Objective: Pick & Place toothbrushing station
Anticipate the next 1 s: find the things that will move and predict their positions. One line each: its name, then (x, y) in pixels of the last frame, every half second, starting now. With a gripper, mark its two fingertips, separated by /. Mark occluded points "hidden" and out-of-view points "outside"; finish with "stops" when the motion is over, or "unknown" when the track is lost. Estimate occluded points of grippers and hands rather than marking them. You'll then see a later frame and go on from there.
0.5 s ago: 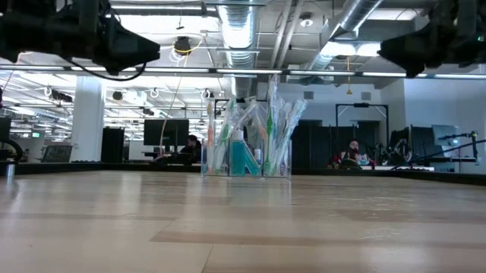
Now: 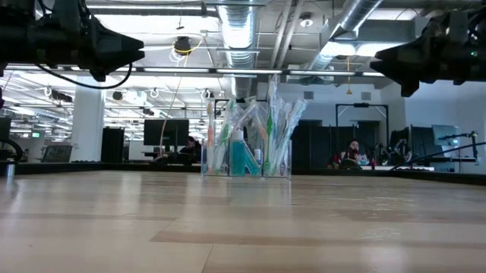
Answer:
robot's left gripper: (144, 53)/(143, 45) (142, 40)/(139, 30) (135, 45)/(133, 35)
robot's right gripper: (376, 55)/(372, 64) (382, 44)/(376, 54) (385, 46)/(380, 55)

